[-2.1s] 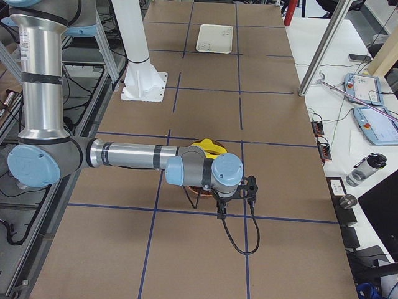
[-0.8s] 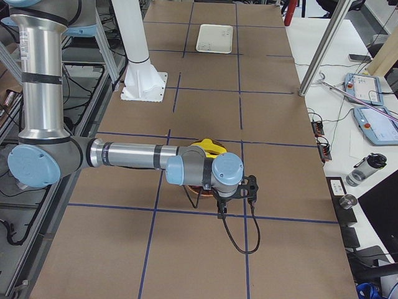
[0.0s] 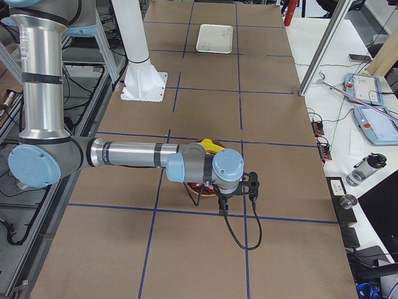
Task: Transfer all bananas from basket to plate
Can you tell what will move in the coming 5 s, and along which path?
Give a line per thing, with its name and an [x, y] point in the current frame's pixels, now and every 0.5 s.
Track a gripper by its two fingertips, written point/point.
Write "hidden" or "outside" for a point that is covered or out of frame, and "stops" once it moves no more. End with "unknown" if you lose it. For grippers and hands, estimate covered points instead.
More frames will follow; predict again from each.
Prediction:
yellow banana: hidden hidden hidden hidden [208, 174] [208, 174] [208, 174] [208, 174] [207, 171] [206, 168] [209, 154]
robot's right gripper: [223, 186]/[223, 209] [228, 182]/[228, 204] [221, 181]/[222, 203] [217, 166]/[215, 186] [207, 165]/[206, 184] [202, 164]/[201, 183] [200, 164]/[199, 182] [199, 165]/[199, 182] [199, 170]/[199, 178] [200, 167]/[200, 175] [198, 156]/[197, 165]

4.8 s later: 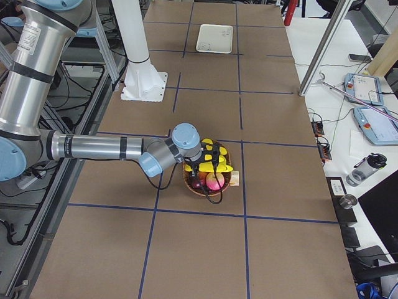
yellow banana: [205, 167] [214, 140] [223, 113] [231, 86] [229, 73] [225, 62] [221, 57] [216, 53] [215, 51] stops
robot's left gripper: outside outside outside outside/[229, 2] [233, 14]/[234, 15] [231, 25]/[234, 23] [224, 36]/[228, 32] [220, 44]/[223, 39] [214, 52]/[217, 47] [213, 55]/[215, 50] [213, 56]/[215, 53]
robot's right gripper: [198, 162]/[197, 171] [201, 139]/[200, 148] [220, 103]/[219, 111] [225, 81]/[225, 88] [222, 69]/[221, 75] [216, 58]/[215, 65] [209, 54]/[209, 60] [206, 50]/[206, 57] [206, 47]/[206, 54] stops

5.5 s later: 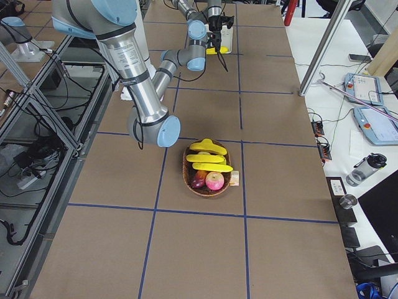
yellow banana: [215, 50] [220, 49] [222, 46] [220, 38] [218, 30] stops
robot's left gripper: [215, 55]/[216, 54] [219, 55]/[221, 54] [228, 48]/[229, 48] [224, 34]/[225, 35] [220, 31]/[222, 33] [219, 31]/[221, 33] [220, 30]/[221, 32] [222, 24]/[226, 29] [227, 21]/[230, 25] [228, 21]/[232, 25] [227, 25]/[231, 28]
robot's right gripper: [205, 44]/[204, 57] [204, 39]/[204, 55] [206, 42]/[205, 58] [212, 51]/[211, 68] [216, 55]/[214, 71] [216, 56]/[214, 72] [216, 56]/[214, 72] [219, 61]/[217, 78] [218, 86]/[216, 103] [209, 109]/[207, 126] [204, 123]/[202, 139]

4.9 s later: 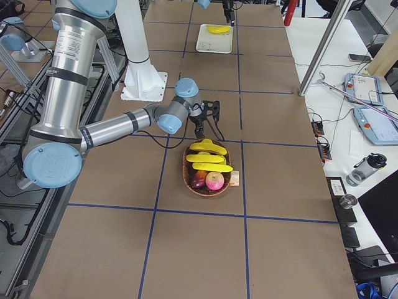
yellow banana: [209, 148] [209, 148] [209, 148] [209, 148] [210, 143] [218, 121] [224, 97] [218, 81] [212, 65] [208, 58] [207, 57]
robot's left gripper: [227, 25]/[231, 28] [227, 26]/[231, 29] [227, 26]/[231, 29] [227, 26]/[231, 29] [227, 26]/[231, 29] [227, 26]/[231, 29] [228, 32]/[232, 34] [224, 40]/[230, 39] [220, 47]/[227, 44] [213, 53]/[219, 50] [205, 59]/[211, 56]
robot's right gripper: [204, 121]/[203, 137] [203, 131]/[202, 147] [203, 136]/[201, 152] [203, 137]/[201, 151] [203, 138]/[202, 145] [205, 122]/[205, 129] [215, 91]/[215, 98] [212, 70]/[211, 77] [200, 56]/[199, 63] [197, 53]/[196, 60] [196, 51]/[195, 58]

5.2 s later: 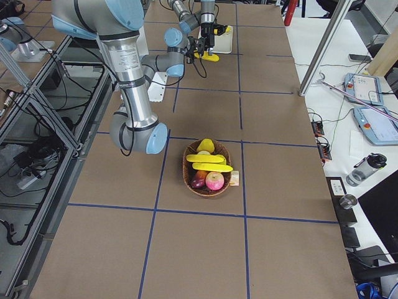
yellow banana: [206, 56] [207, 55] [208, 55] [210, 50] [214, 42] [218, 34] stops
robot's left gripper: [204, 60]/[209, 57] [204, 61]/[206, 60] [205, 60]/[207, 59] [214, 57]/[216, 57] [220, 46]/[222, 47] [219, 38]/[220, 39] [219, 36]/[221, 38] [219, 36]/[220, 38] [218, 36]/[220, 38] [219, 29]/[222, 34] [223, 25]/[225, 29]
robot's right gripper: [196, 51]/[195, 58] [196, 51]/[195, 58] [196, 47]/[195, 60] [196, 44]/[195, 60] [198, 48]/[197, 64] [200, 51]/[199, 67] [201, 52]/[200, 68] [201, 52]/[200, 67] [201, 52]/[200, 67] [203, 53]/[202, 69] [210, 67]/[208, 82]

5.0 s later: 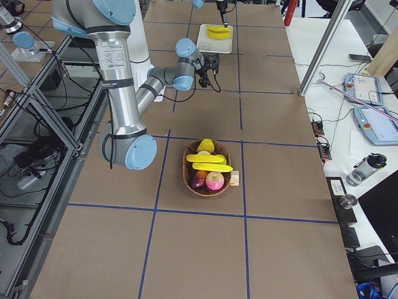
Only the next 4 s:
robot's left gripper: [223, 25]/[225, 29] [223, 27]/[225, 31] [220, 36]/[222, 38] stops
robot's right gripper: [210, 69]/[208, 84] [207, 91]/[206, 106] [205, 111]/[203, 128] [201, 134]/[198, 151] [198, 150]/[194, 167] [199, 150]/[195, 166] [200, 149]/[197, 163] [200, 151]/[198, 159] [200, 148]/[199, 155]

